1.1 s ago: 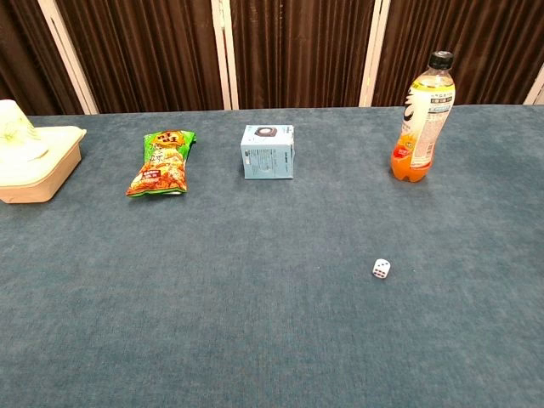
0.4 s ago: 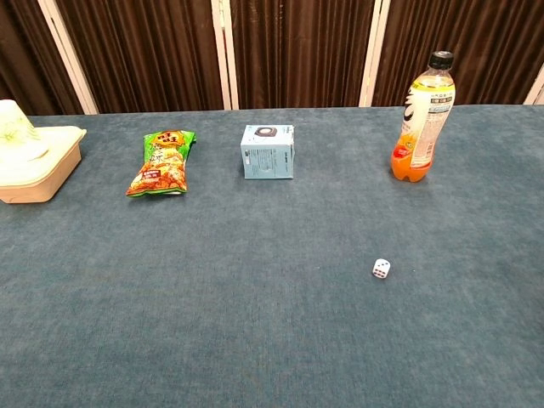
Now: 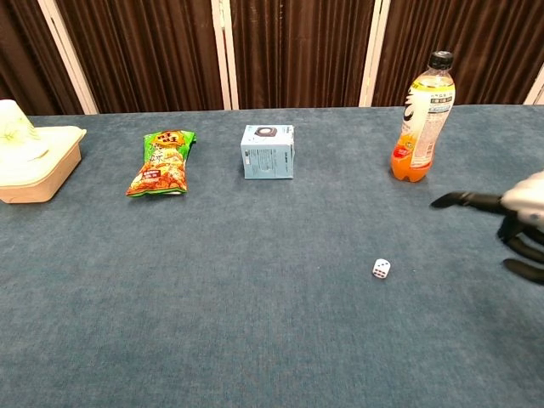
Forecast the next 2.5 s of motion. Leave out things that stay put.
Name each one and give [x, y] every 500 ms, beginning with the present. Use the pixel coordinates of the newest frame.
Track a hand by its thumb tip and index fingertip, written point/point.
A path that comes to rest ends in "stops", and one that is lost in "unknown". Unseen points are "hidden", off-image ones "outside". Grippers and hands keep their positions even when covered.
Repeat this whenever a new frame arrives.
five-fingered robot hand: [506, 263]/[433, 205] [486, 298]/[413, 246] [459, 309]/[389, 260] [447, 311]/[378, 263] [451, 308]/[384, 261] [470, 315]/[398, 268]

